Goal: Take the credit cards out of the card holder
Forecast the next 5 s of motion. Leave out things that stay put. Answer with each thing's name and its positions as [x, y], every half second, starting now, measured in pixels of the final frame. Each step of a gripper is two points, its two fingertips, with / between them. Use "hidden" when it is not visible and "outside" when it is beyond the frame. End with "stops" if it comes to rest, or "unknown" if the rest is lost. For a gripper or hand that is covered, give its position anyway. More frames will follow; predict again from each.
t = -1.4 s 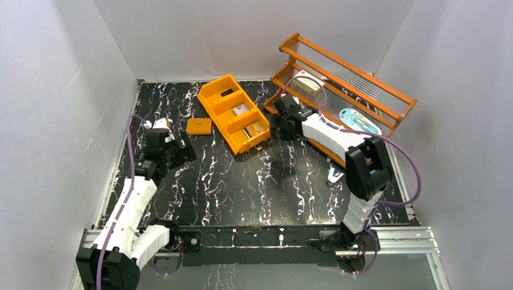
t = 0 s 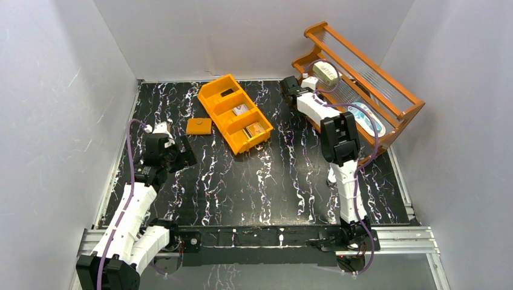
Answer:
orange card holder: [199, 126] [199, 126] [199, 126] [199, 126] [199, 126] [196, 127] [196, 127] [196, 127] [193, 140] [195, 163] [205, 184]
orange three-compartment bin: [235, 114] [235, 114] [235, 114] [236, 115] [239, 120] [256, 125] stops
left gripper: [185, 167]/[196, 162] [185, 167]/[196, 162] [185, 167]/[196, 162] [185, 167]/[196, 162] [185, 167]/[196, 162] [185, 167]/[196, 162] [184, 131]/[196, 126] [186, 119]/[200, 111] [184, 137]/[202, 130] [188, 159]/[207, 154] [199, 178]/[214, 173]
right gripper: [284, 95]/[290, 104] [271, 109]/[278, 116] [258, 122]/[265, 129] [253, 132]/[261, 137] [266, 134]/[274, 138] [292, 122]/[300, 127] [288, 122]/[299, 126] [286, 128]/[298, 131] [285, 133]/[297, 137] [266, 131]/[277, 134] [237, 125]/[246, 127]

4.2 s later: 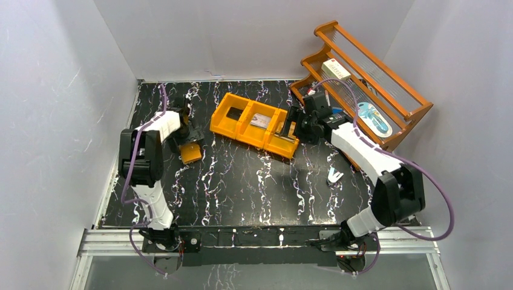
orange card holder: [190, 151] [200, 173] [208, 189] [212, 194] [212, 194] [212, 193] [215, 192] [221, 188] stops
orange three-compartment bin: [257, 125] [257, 125] [257, 125] [256, 129] [254, 136] [252, 143] [251, 143] [251, 143] [251, 141] stops
left gripper: [181, 148]/[202, 143] [193, 168]/[210, 163] [201, 183]/[216, 178] [203, 188]/[217, 182] [201, 188]/[214, 182] [201, 189]/[213, 183] [206, 193]/[217, 188] [210, 191]/[220, 188] [207, 191]/[216, 187] [204, 191]/[213, 186] [199, 192]/[208, 185]
right gripper: [284, 135]/[296, 139] [252, 128]/[262, 130] [234, 124]/[242, 126] [229, 132]/[237, 134] [228, 147]/[236, 149] [226, 161]/[234, 162] [234, 161]/[243, 161] [241, 171]/[249, 171] [233, 173]/[242, 173] [226, 175]/[234, 175] [221, 179]/[228, 181]

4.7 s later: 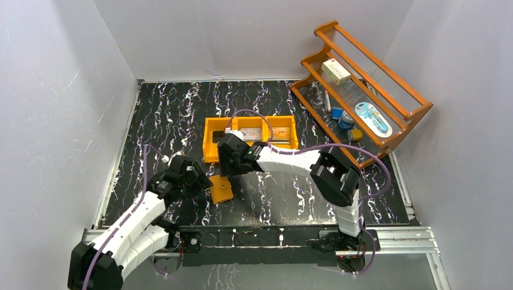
orange card holder: [220, 188] [220, 188] [221, 187] [222, 186] [227, 188] [237, 192] [240, 193] stops
left gripper: [202, 191]/[212, 185] [196, 192]/[205, 184] [193, 192]/[202, 183] [197, 190]/[206, 182] [203, 188]/[214, 181] [213, 186]/[226, 180] [219, 188]/[233, 184] [219, 187]/[232, 182] [214, 183]/[227, 177] [210, 182]/[222, 173] [210, 183]/[223, 175]
right gripper: [222, 175]/[230, 176] [220, 183]/[227, 185] [219, 187]/[225, 189] [225, 187]/[231, 189] [239, 189]/[243, 192] [251, 192]/[255, 195] [255, 192]/[258, 195] [254, 192]/[257, 195] [250, 189]/[254, 192] [246, 183]/[249, 185] [253, 182]/[256, 184]

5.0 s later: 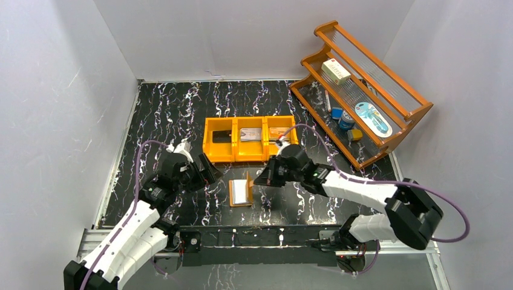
orange card holder: [241, 191] [245, 192] [248, 192] [251, 192] [250, 192] [250, 192] [250, 192] [251, 194] [253, 195] stops
left gripper: [210, 183]/[223, 175] [219, 186]/[232, 180] [228, 189]/[242, 184] [235, 191]/[250, 187] [239, 190]/[254, 187] [243, 190]/[258, 187] [252, 192]/[266, 189] [253, 195]/[266, 193] [253, 198]/[264, 197] [251, 195]/[262, 195] [244, 189]/[256, 189]
right gripper: [253, 182]/[256, 184] [261, 187]/[264, 190] [269, 193]/[272, 195] [274, 196]/[277, 199] [273, 196]/[276, 199] [272, 196]/[275, 199] [272, 195]/[275, 198] [270, 187]/[274, 190] [268, 183]/[272, 186] [266, 188]/[271, 191] [270, 193]/[274, 197]

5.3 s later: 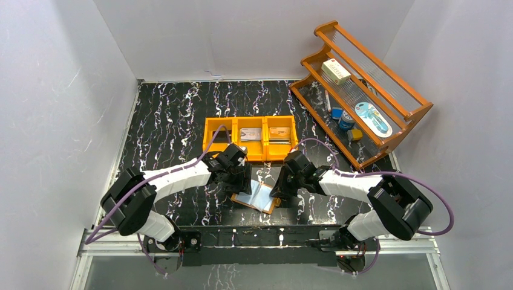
left gripper: [240, 193]/[251, 194] [247, 192]/[258, 192] [255, 194]/[265, 195] [254, 198]/[263, 199] [251, 198]/[259, 198] [243, 192]/[252, 193] [239, 192]/[248, 192] [239, 196]/[248, 197] [240, 198]/[250, 198] [239, 194]/[248, 195] [238, 197]/[247, 199]
right gripper: [270, 194]/[274, 197] [269, 193]/[273, 196] [269, 191]/[274, 194] [268, 184]/[272, 187] [265, 186]/[270, 189] [265, 193]/[270, 195] [265, 195]/[269, 198] [261, 192]/[265, 195] [251, 189]/[256, 192] [254, 193]/[259, 196] [254, 193]/[259, 195]

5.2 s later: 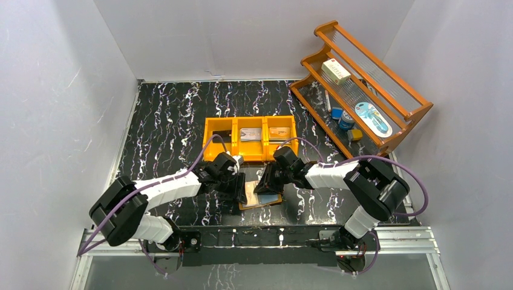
left gripper: [238, 201]/[246, 203] [240, 193]/[249, 194] [240, 192]/[250, 192] [239, 195]/[249, 195] [239, 197]/[248, 198] [239, 198]/[247, 199] [242, 194]/[251, 195] [247, 189]/[258, 190] [246, 198]/[254, 199] stops
right gripper: [254, 191]/[259, 194] [255, 193]/[259, 195] [255, 194]/[260, 196] [256, 195]/[260, 197] [257, 196]/[261, 198] [260, 196]/[264, 198] stops

